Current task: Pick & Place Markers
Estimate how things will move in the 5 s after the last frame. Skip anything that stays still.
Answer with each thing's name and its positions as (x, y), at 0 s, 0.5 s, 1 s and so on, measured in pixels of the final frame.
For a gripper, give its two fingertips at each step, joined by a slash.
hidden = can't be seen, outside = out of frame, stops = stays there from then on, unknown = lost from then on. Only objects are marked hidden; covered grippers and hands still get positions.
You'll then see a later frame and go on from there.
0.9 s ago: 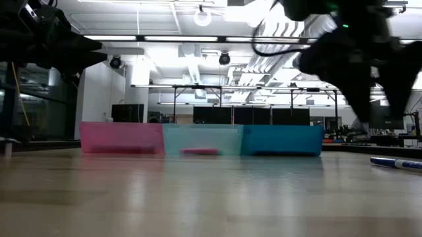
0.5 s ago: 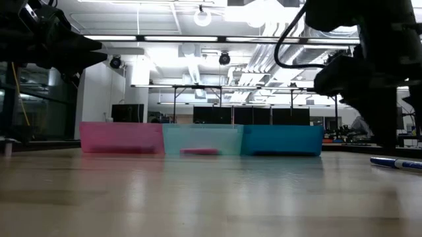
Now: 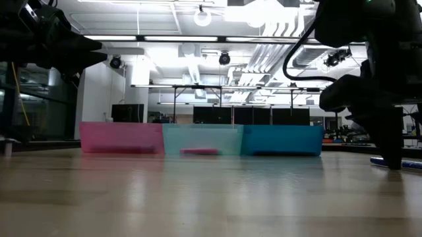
blue marker: (409, 165) (409, 165) (405, 165) (403, 165) (402, 165) (385, 154) (345, 129) (301, 101) (278, 105) (274, 122) (276, 122)
robot's right gripper: (400, 169)/outside (410, 184)/outside outside outside outside (405, 157)/(407, 158) (337, 106)/(339, 107) (288, 86)/(289, 86) (274, 103)/(274, 103) (274, 126)/(274, 126) (277, 125)/(276, 125)

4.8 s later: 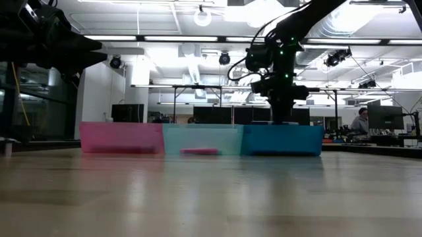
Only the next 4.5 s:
robot's right gripper: (277, 126)/(276, 125) (280, 120)/(277, 117) (283, 63)/(286, 71) (293, 31)/(294, 36) (287, 64)/(287, 65) (304, 73)/(304, 73) (319, 60)/(319, 60) (323, 62)/(323, 62) stops

